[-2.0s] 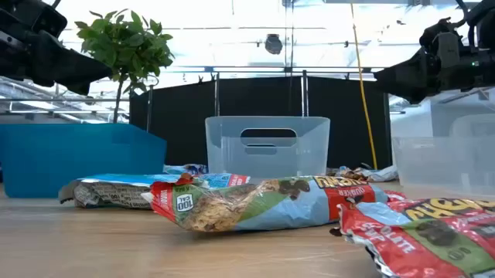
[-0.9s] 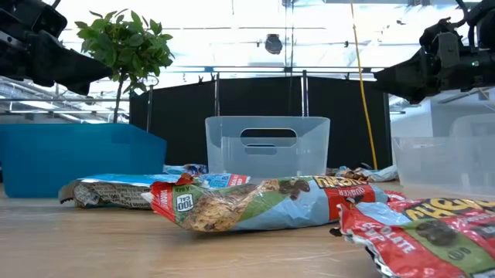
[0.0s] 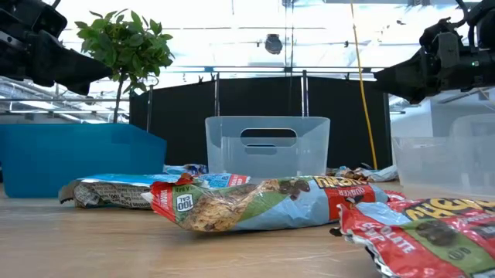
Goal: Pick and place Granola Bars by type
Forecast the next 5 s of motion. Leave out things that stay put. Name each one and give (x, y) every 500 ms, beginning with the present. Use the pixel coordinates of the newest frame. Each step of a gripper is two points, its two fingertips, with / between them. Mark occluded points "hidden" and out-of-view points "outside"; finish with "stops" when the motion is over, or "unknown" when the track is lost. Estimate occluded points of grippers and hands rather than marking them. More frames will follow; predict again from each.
robot's left gripper: (111, 71)/(104, 67) (111, 71)/(104, 66) (111, 70)/(104, 66) (111, 71)/(104, 66) (111, 71)/(104, 66) (111, 71)/(104, 66) (111, 71)/(104, 66) (118, 71)/(114, 73) (119, 72)/(115, 75) (125, 90)/(123, 90) (127, 102)/(127, 102)
robot's right gripper: (374, 79)/(372, 87) (374, 79)/(372, 87) (374, 79)/(372, 87) (374, 79)/(372, 87) (374, 79)/(372, 87) (374, 79)/(372, 87) (374, 79)/(372, 87) (374, 79)/(372, 87) (374, 79)/(372, 87) (374, 79)/(372, 87) (374, 64)/(372, 76)

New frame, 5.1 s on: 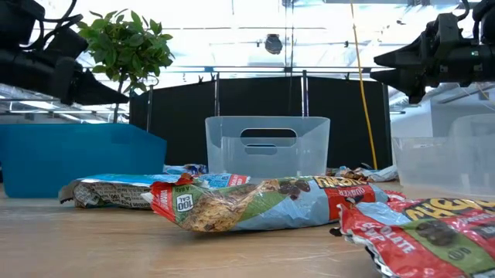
tan granola bar: (337, 171) (337, 171) (337, 171) (337, 171) (337, 171) (337, 171) (338, 170) (330, 141) (339, 85) (385, 54) (439, 54)
robot's right gripper: (374, 64)/(372, 77) (374, 56)/(372, 70) (364, 94)/(369, 92) (347, 141)/(349, 138) (341, 164)/(344, 160) (339, 172)/(342, 169) (343, 173)/(343, 172) (328, 142)/(328, 142) (325, 78)/(325, 78) (377, 31)/(377, 31) (429, 49)/(429, 49)

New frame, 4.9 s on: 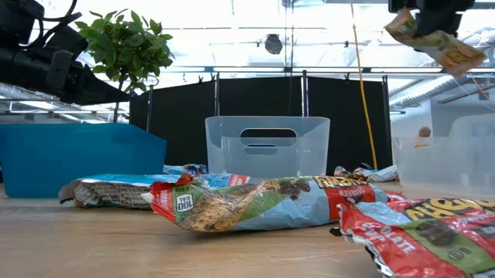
tan granola bar: (435, 44) (458, 94) (456, 145) (451, 159) (445, 173) stops
robot's right gripper: (421, 41)/(421, 41) (446, 97)/(446, 97) (452, 143)/(452, 143) (447, 151)/(448, 152) (433, 145)/(435, 150) (403, 126)/(404, 137) (324, 59)/(320, 71) (326, 24)/(325, 33) (358, 93)/(361, 92) (349, 133)/(350, 132) (337, 146)/(335, 146)

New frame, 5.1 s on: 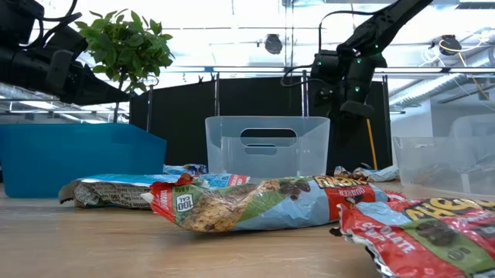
tan granola bar: (343, 173) (343, 173) (343, 173) (342, 173) (340, 171) (333, 167) (330, 172) (331, 173) (332, 172) (331, 171) (329, 139)
robot's right gripper: (337, 148)/(335, 148) (341, 163)/(338, 161) (343, 170)/(341, 167) (341, 169)/(341, 168) (340, 167)/(340, 167) (334, 156)/(334, 156) (325, 133)/(325, 133) (329, 159)/(326, 155) (321, 174)/(319, 169) (320, 167)/(320, 167) (320, 127)/(320, 127)

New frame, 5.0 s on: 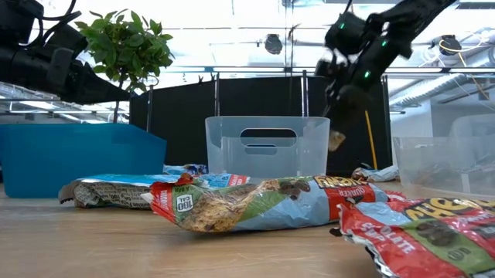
tan granola bar: (329, 139) (357, 88) (418, 82) (461, 102) (468, 145) (471, 170) (475, 175) stops
robot's right gripper: (320, 127)/(320, 127) (353, 76)/(353, 76) (408, 68)/(408, 68) (441, 95)/(441, 95) (452, 141)/(452, 141) (445, 137)/(442, 141) (375, 110)/(375, 109) (376, 126)/(377, 124) (358, 159)/(359, 156) (353, 168)/(354, 164) (356, 170)/(357, 166)

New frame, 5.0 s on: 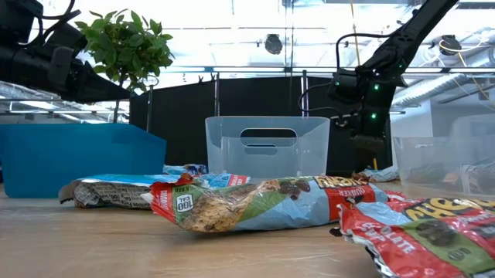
blue granola bar: (374, 175) (367, 164) (361, 153) (330, 127) (300, 99) (298, 66) (291, 43) (275, 32) (258, 21) (319, 47) (352, 54)
robot's right gripper: (356, 170)/(357, 166) (355, 167)/(355, 167) (347, 146)/(347, 146) (321, 110)/(321, 110) (300, 74)/(300, 74) (303, 35)/(303, 35) (318, 7)/(318, 7) outside outside (324, 21)/(324, 21) (358, 28)/(358, 28)

